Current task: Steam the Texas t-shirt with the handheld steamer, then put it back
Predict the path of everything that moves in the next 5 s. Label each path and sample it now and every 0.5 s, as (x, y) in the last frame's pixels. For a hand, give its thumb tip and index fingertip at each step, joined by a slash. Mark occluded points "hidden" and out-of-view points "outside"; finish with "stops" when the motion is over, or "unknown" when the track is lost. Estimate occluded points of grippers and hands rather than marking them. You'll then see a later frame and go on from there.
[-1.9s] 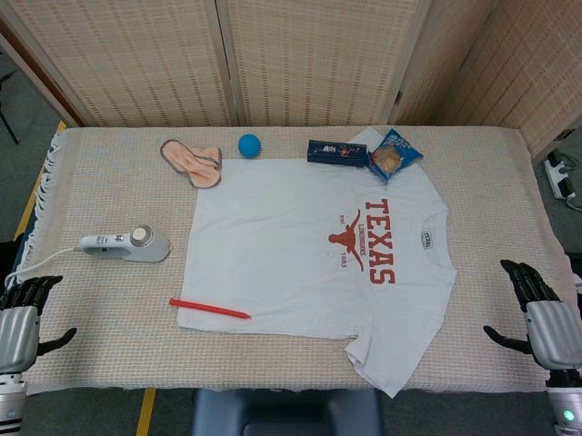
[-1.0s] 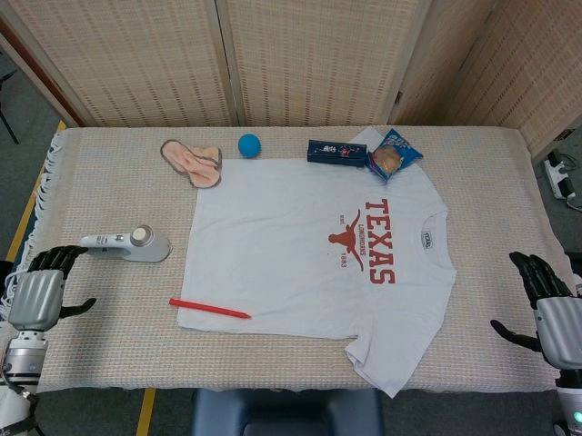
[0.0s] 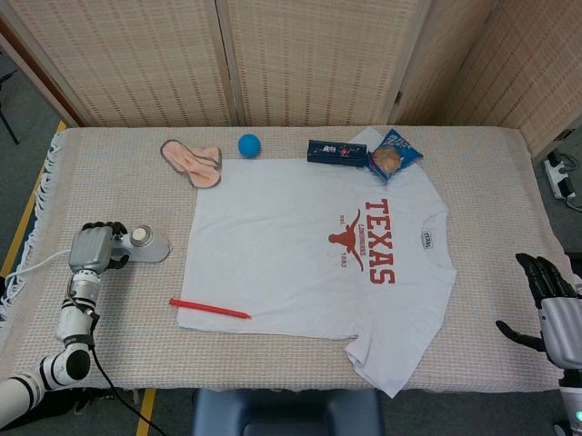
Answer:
white handheld steamer: (129, 245) (129, 245) (135, 246) (151, 239) (203, 251) (249, 271) (252, 267) (211, 251) (178, 240) (228, 256) (253, 256)
left robot hand: (127, 257)/(125, 231) (118, 252)/(116, 233) (126, 252)/(125, 233) (140, 245)/(138, 226) (189, 254)/(191, 235) (236, 272)/(243, 253) (243, 268)/(248, 250) (204, 255)/(206, 236) (170, 245)/(169, 227) (217, 260)/(221, 242) (244, 259)/(249, 241)
right robot hand: (497, 322)/(517, 255) (494, 322)/(513, 254) (489, 324)/(506, 257) (450, 320)/(443, 271) (407, 323)/(388, 288) (391, 332)/(369, 302) stops

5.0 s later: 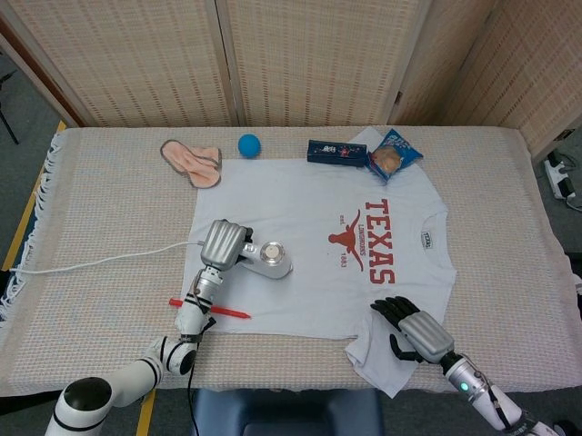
white handheld steamer: (253, 256) (243, 252) (254, 286) (245, 276) (216, 249) (200, 247) (221, 281) (216, 277) (168, 248) (134, 241) (126, 240)
left robot hand: (244, 259)/(249, 241) (236, 255)/(239, 237) (243, 286)/(253, 270) (234, 278)/(243, 261) (206, 254)/(209, 236) (191, 253)/(192, 234) (209, 284)/(217, 267) (202, 280)/(211, 262) (159, 256)/(159, 236) (127, 250)/(122, 231) (116, 248)/(108, 229)
right robot hand: (392, 335)/(371, 305) (391, 334)/(370, 305) (391, 336)/(369, 307) (391, 337)/(369, 307) (391, 337)/(369, 307) (389, 337)/(367, 307) (387, 337)/(366, 308) (397, 330)/(376, 298) (419, 319)/(400, 283) (425, 318)/(408, 280) (428, 317)/(411, 279)

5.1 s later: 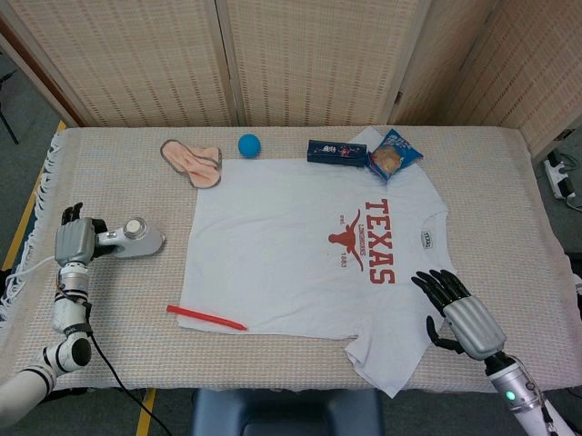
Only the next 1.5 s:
white handheld steamer: (125, 240) (139, 246) (129, 247) (129, 247)
left robot hand: (115, 248)/(105, 229) (123, 249)/(97, 201) (94, 262)/(80, 208) (98, 276)/(85, 224)
right robot hand: (429, 317)/(412, 279) (431, 316)/(415, 277) (440, 313)/(430, 270) (458, 313)/(461, 258)

